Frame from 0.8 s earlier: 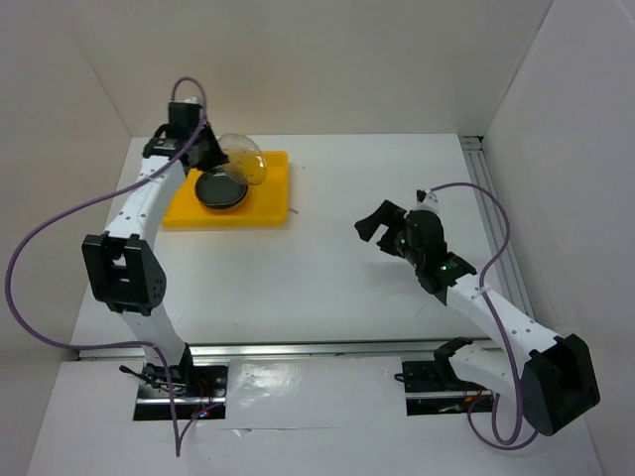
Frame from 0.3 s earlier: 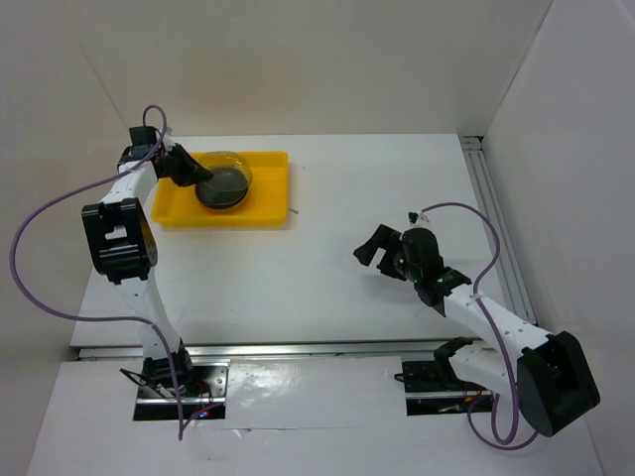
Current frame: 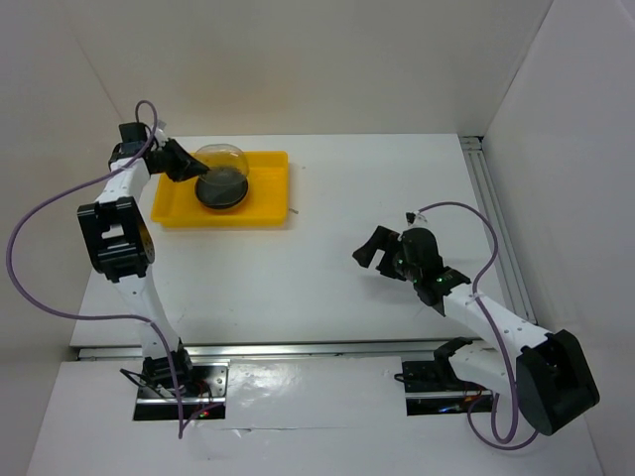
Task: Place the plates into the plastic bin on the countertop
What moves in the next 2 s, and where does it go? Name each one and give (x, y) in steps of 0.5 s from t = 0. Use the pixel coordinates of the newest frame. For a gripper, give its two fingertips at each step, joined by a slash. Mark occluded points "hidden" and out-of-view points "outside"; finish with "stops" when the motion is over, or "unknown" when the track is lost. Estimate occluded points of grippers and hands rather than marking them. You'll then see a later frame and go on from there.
clear plastic plate: (220, 166) (218, 184) stops
robot's left gripper: (205, 170)/(207, 168) (200, 182)/(206, 172) (187, 187)/(202, 168) (178, 187)/(197, 165) (173, 160)/(207, 147)
robot's right gripper: (354, 253)/(380, 262) (355, 251)/(380, 260) (356, 249)/(381, 258) (356, 249)/(381, 257) (380, 217)/(413, 219)

